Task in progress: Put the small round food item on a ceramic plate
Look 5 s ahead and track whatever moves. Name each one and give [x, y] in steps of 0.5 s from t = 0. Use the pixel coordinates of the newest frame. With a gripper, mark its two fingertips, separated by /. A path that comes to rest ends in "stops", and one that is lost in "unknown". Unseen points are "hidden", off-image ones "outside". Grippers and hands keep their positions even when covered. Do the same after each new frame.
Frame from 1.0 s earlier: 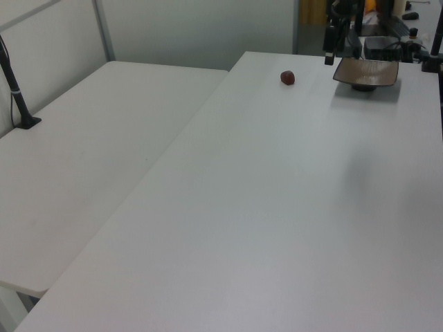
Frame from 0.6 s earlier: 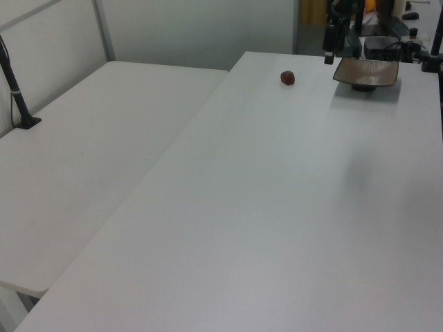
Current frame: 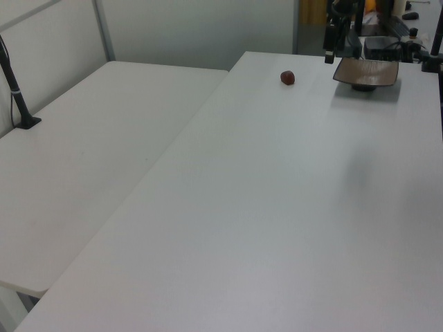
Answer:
small round reddish-brown fruit: [287, 78] [287, 78] [287, 78] [287, 78] [287, 78] [287, 78] [287, 78] [288, 75] [287, 67] [298, 57] [328, 55]
gripper: [339, 51]/[329, 63] [317, 43]/[301, 53] [311, 41]/[292, 48] [303, 52]/[284, 57] [298, 57]/[279, 62] [301, 67]/[282, 72] [301, 78]/[284, 83] [293, 79]/[289, 81] [291, 71]/[288, 72] [303, 59]/[300, 61] [330, 51]/[327, 53]

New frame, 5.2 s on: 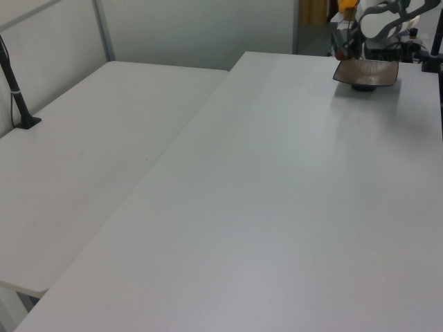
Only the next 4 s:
small round reddish-brown fruit: [342, 54] [354, 68] [361, 77] stops
gripper: [349, 56]/[345, 58] [362, 64]/[358, 67] [368, 65]/[354, 75] [369, 59]/[355, 70] [380, 41]/[369, 52] [379, 27]/[368, 37] [354, 47]/[342, 59] [337, 59]/[328, 72] [339, 59]/[330, 73]

